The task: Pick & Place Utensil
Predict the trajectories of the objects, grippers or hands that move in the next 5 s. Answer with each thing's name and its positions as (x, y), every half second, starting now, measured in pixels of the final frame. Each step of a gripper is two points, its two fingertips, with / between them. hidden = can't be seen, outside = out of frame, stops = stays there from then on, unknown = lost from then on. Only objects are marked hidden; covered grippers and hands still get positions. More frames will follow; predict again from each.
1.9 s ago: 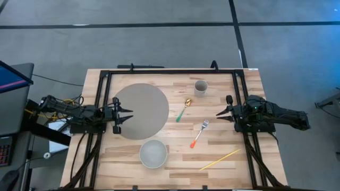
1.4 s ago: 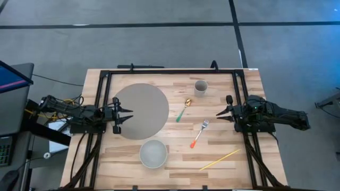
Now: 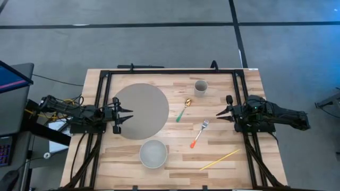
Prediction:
robot's left gripper: (133, 112)/(133, 116) (133, 112)/(133, 116) (133, 112)/(133, 116) (133, 112)/(133, 116) (132, 111)/(133, 115) (126, 104)/(126, 108) (129, 104)/(130, 107) (139, 102)/(140, 106) (145, 99)/(146, 102) (147, 121)/(147, 124) (151, 128)/(151, 131)

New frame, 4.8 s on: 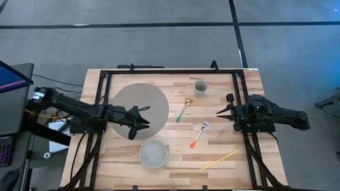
gray bowl: (154, 154) (154, 154) (154, 154) (154, 154) (152, 152) (147, 141) (139, 128) (138, 125) (137, 122) (137, 119) (137, 118)
robot's left gripper: (149, 124)/(149, 127) (152, 128)/(152, 132) (155, 131)/(155, 136) (153, 137)/(152, 142) (152, 138)/(152, 139) (146, 126)/(146, 126) (135, 116)/(135, 117) (134, 112)/(134, 113) (132, 111)/(132, 111) stops
robot's right gripper: (216, 116)/(216, 114) (230, 109)/(229, 106) (222, 93)/(222, 91) (195, 95)/(196, 93) (188, 95)/(189, 93) stops

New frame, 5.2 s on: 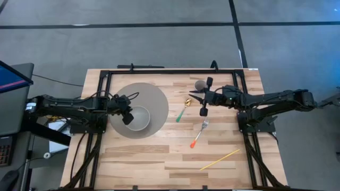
gold spoon with green handle: (184, 110) (184, 110) (184, 110) (184, 110) (184, 110) (183, 110) (182, 112) (181, 113) (180, 114) (176, 115) (167, 112)
robot's left gripper: (131, 108)/(132, 110) (131, 107)/(132, 109) (133, 104)/(134, 107) (136, 102)/(137, 104) (142, 98)/(143, 101) (142, 98)/(143, 101) (142, 98)/(143, 101) (142, 98)/(143, 101) (142, 98)/(143, 101) (145, 102)/(146, 105) (153, 114)/(153, 117)
robot's right gripper: (188, 94)/(189, 92) (188, 94)/(189, 92) (188, 97)/(189, 91) (190, 110)/(190, 103) (186, 114)/(185, 108) (185, 110)/(183, 105) (185, 114)/(183, 112) (182, 113)/(181, 111) (182, 115)/(181, 113) (178, 118)/(178, 118) (167, 107)/(167, 107)

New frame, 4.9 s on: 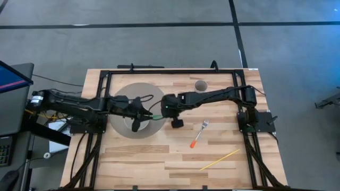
gold spoon with green handle: (166, 115) (167, 103) (164, 104) (163, 102) (162, 101) (163, 102) (162, 101) (161, 101) (160, 100) (158, 100) (146, 104)
robot's left gripper: (152, 115)/(153, 118) (152, 108)/(154, 111) (149, 104)/(151, 106) (150, 103)/(152, 105) (150, 103)/(152, 106) (150, 102)/(152, 104) (149, 101)/(151, 104) (150, 102)/(151, 103) (151, 104)/(151, 104) (149, 102)/(149, 102) (138, 105)/(138, 105)
robot's right gripper: (167, 113)/(167, 113) (170, 104)/(170, 103) (168, 103)/(168, 102) (166, 102)/(166, 102) (163, 102)/(163, 101) (167, 102)/(167, 102) (164, 102)/(164, 102) (162, 101)/(162, 101) (161, 102)/(161, 101) (162, 103)/(161, 99) (168, 90)/(169, 85)

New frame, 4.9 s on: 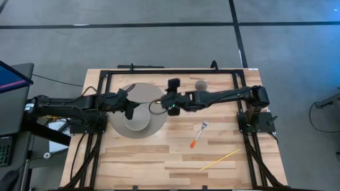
gold spoon with green handle: (147, 102) (140, 109) (124, 114) (127, 114) (130, 115) (130, 113) (130, 112) (130, 113) (130, 113) (132, 118) (133, 121)
robot's left gripper: (139, 104)/(139, 104) (127, 117)/(127, 117) (118, 114)/(118, 114) (122, 116)/(122, 116) (123, 115)/(123, 116) (123, 113)/(124, 114) (123, 112)/(124, 113) (123, 112)/(124, 112) (123, 113)/(124, 113) (123, 113)/(125, 115) (132, 106)/(134, 110)
robot's right gripper: (165, 94)/(165, 90) (173, 86)/(174, 82) (172, 92)/(172, 88) stops

